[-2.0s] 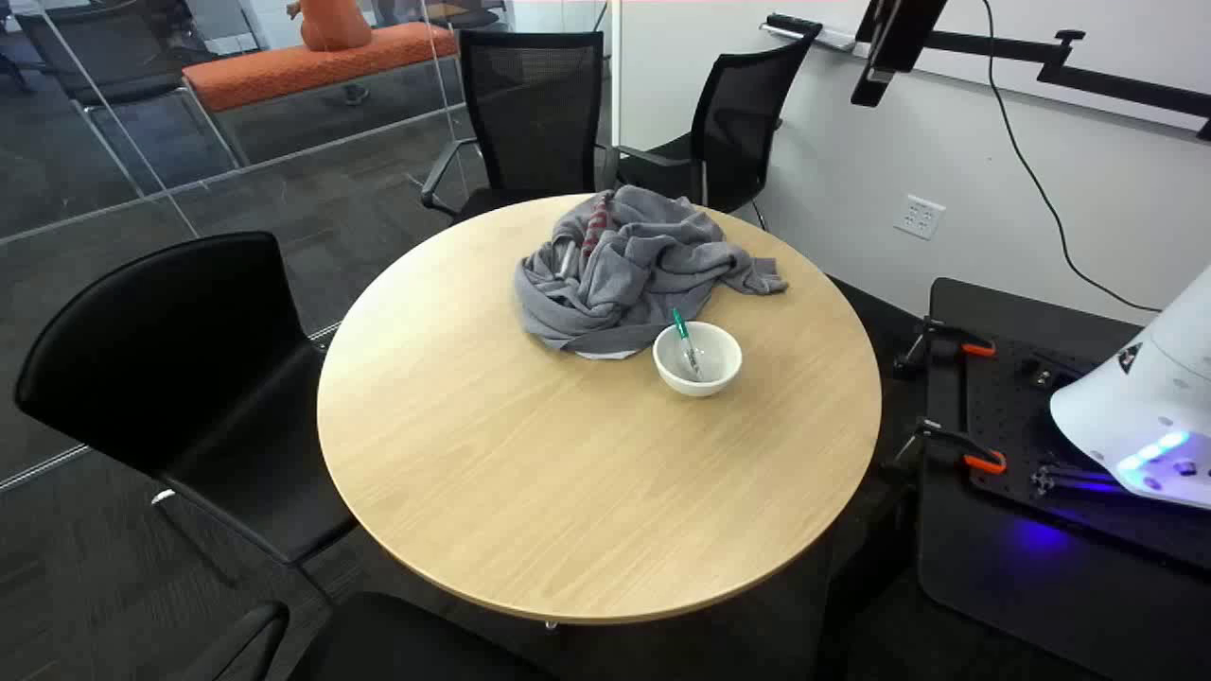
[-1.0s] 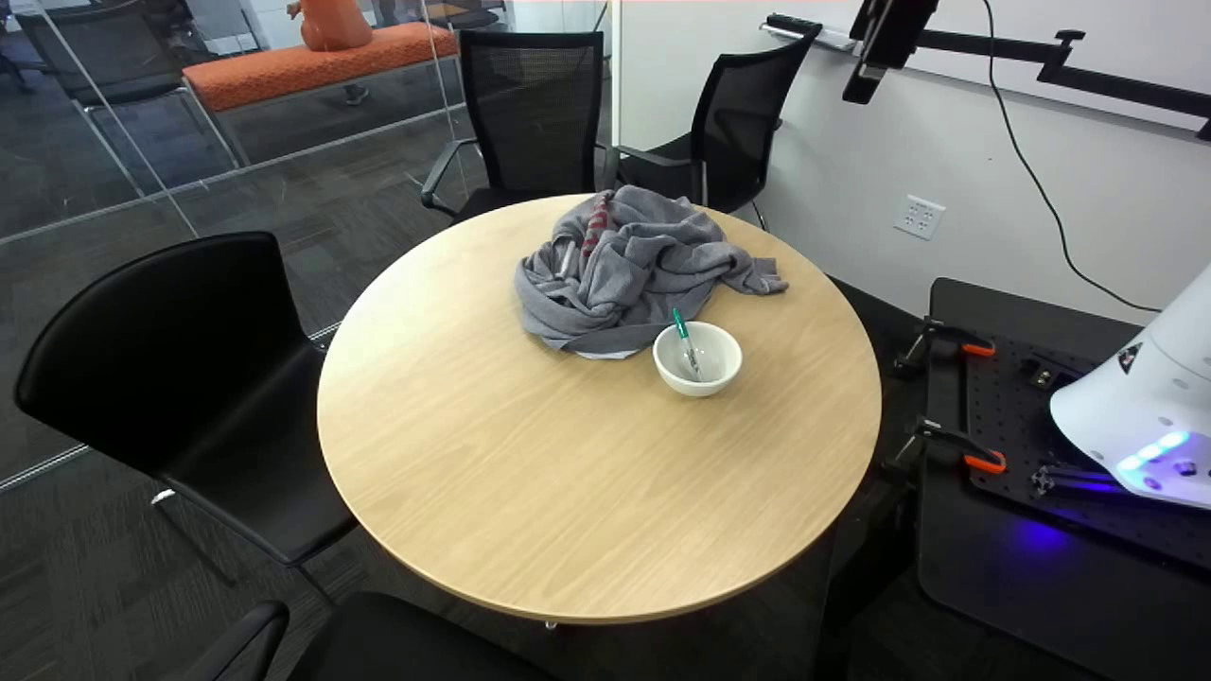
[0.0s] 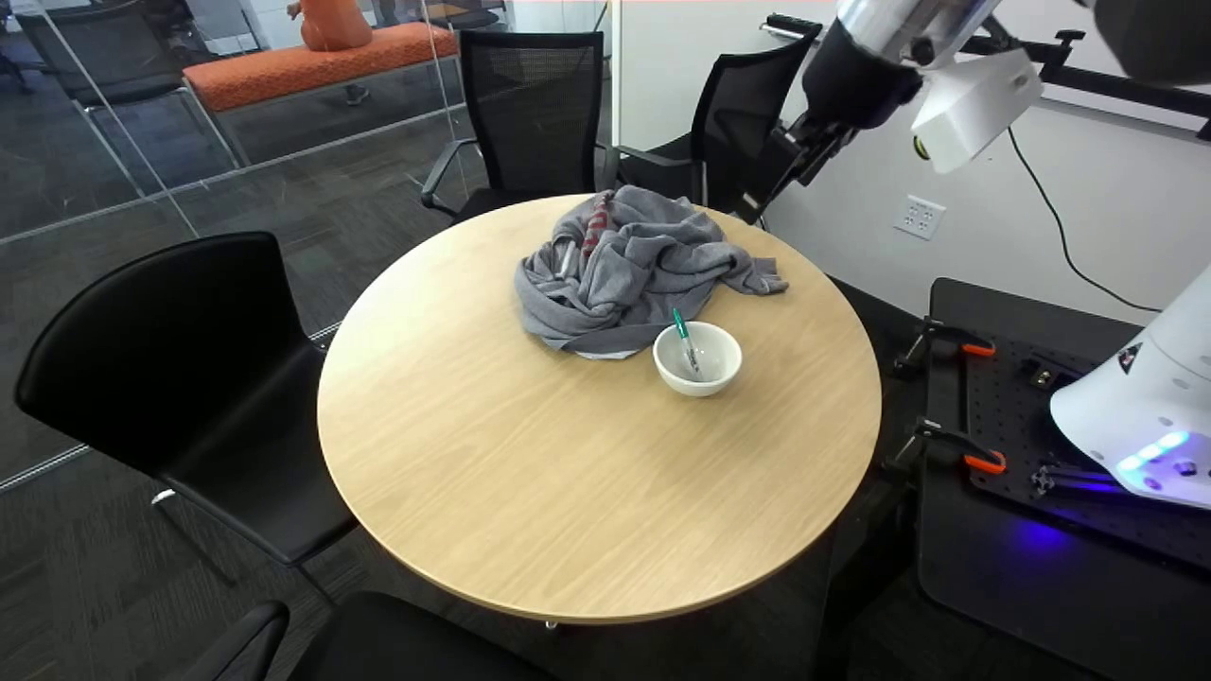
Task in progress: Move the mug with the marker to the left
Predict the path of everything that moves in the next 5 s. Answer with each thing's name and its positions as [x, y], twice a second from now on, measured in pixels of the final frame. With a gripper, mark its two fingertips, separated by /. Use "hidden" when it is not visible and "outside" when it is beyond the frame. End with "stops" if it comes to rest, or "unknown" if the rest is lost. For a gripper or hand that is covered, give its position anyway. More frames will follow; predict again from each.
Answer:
gripper: [794, 180]/[745, 215] [775, 231]/[720, 254] [756, 264]/[703, 280] [736, 292]/[685, 307] [736, 294]/[685, 309] [727, 311]/[676, 327] [722, 322]/[672, 339] [719, 332]/[670, 348] [715, 341]/[669, 355] [698, 352]/[682, 357] [689, 342]/[682, 345]

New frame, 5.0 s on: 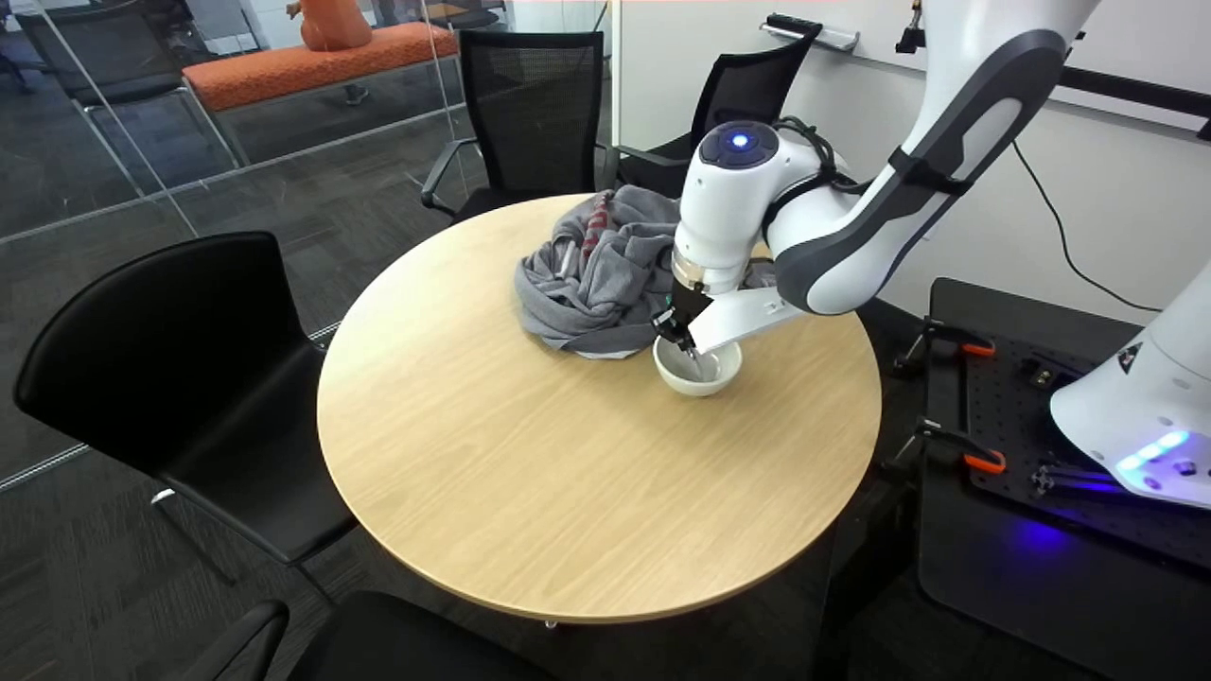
green-capped marker: [685, 335] [698, 307] [740, 264] [793, 219] [793, 244] [789, 295] [783, 320] [775, 334] stops
gripper: [689, 342]/[682, 345] [694, 316]/[686, 319] [751, 262]/[744, 267] [805, 228]/[798, 234] [800, 247]/[794, 252] [794, 297]/[789, 301] [789, 321]/[784, 326] [780, 332]/[775, 337] [779, 334]/[766, 345] [776, 311]/[745, 337] [784, 281]/[746, 310]

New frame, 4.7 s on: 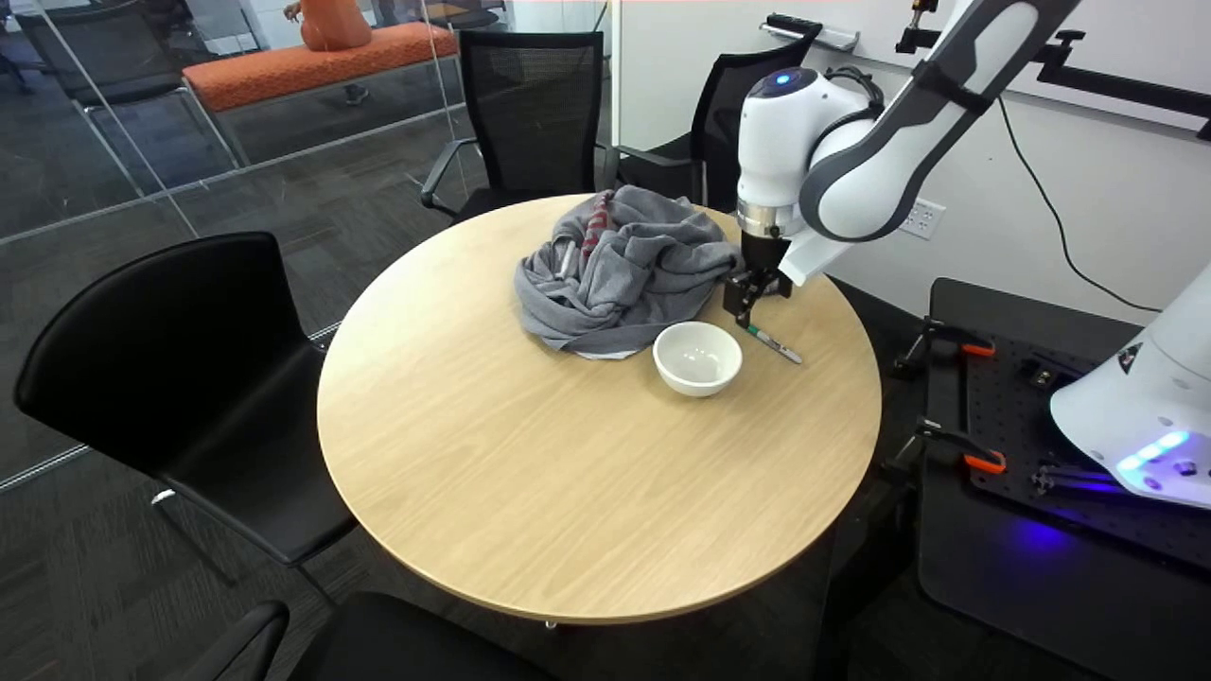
white bowl-shaped mug: [696, 358] [696, 358] [696, 358] [696, 358] [696, 358] [696, 358] [696, 358] [693, 358] [680, 353] [671, 361] [658, 375]
gripper: [782, 295]/[745, 323] [779, 278]/[743, 309] [763, 304]/[731, 342] [745, 321]/[714, 361] [710, 335]/[678, 374] [678, 349]/[645, 388] [665, 354]/[627, 389] [661, 364]/[633, 386] [649, 375]/[643, 379] [642, 383]/[638, 387] [633, 404]/[629, 408]

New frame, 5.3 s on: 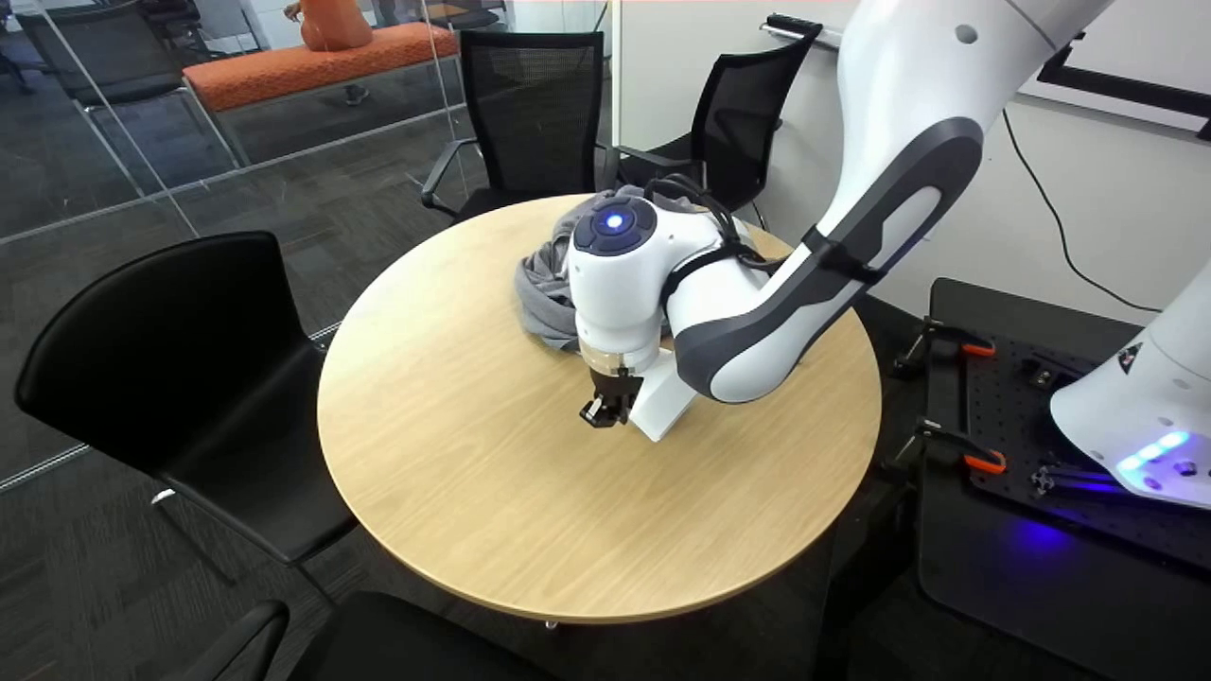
white bowl-shaped mug: [651, 382] hidden hidden hidden [607, 411] stops
gripper: [624, 413]/[620, 418] [603, 428]/[598, 434] [588, 440]/[584, 446] [586, 438]/[575, 453] [583, 424]/[564, 451] [588, 393]/[546, 447] [645, 355]/[596, 405] [728, 311]/[676, 350] [770, 285]/[719, 314] [775, 279]/[728, 303] [787, 290]/[747, 317]

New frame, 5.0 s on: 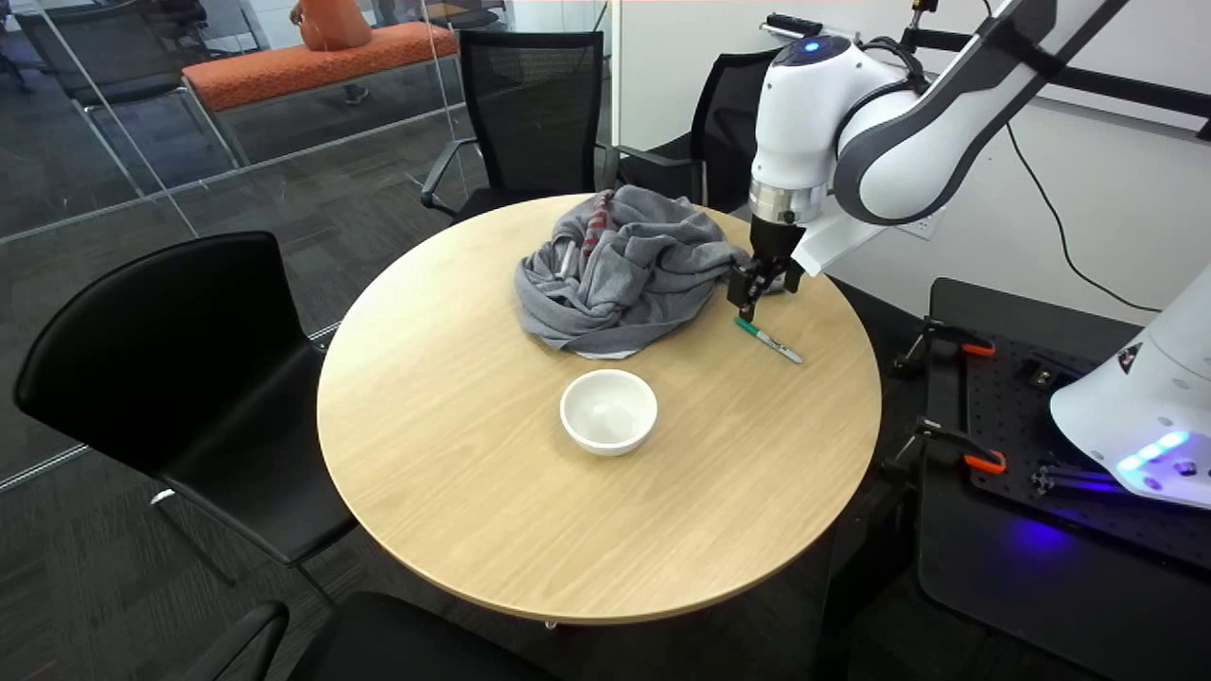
green-capped marker: [768, 340] [768, 340] [768, 340] [768, 340] [768, 340] [759, 343] [740, 350] [712, 346] [684, 345] [652, 353] [628, 365]
gripper: [787, 290]/[747, 317] [790, 302]/[754, 331] [781, 314]/[749, 342] [775, 319]/[747, 343] [762, 330]/[752, 339] [755, 333]/[750, 337] [731, 343]/[726, 347] [702, 330]/[696, 335] [673, 327]/[666, 332] [644, 337]/[636, 342] [623, 352]/[615, 357]

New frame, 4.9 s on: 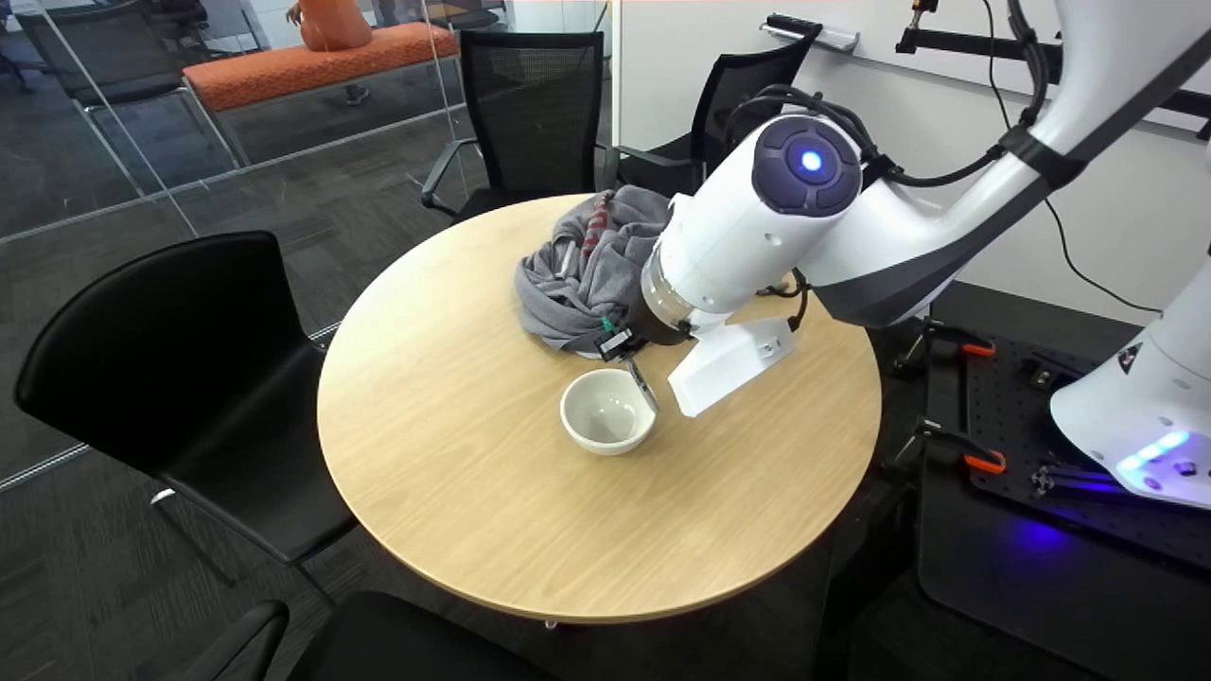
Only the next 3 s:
green-capped marker: [630, 365] [615, 367] [604, 372] [601, 380] [600, 390] [600, 401] [600, 407]
gripper: [626, 350]/[617, 355] [609, 355]/[600, 360] [597, 356]/[589, 361] [594, 365]/[586, 370] [607, 364]/[577, 385] [611, 349]/[558, 383] [607, 328]/[551, 359]

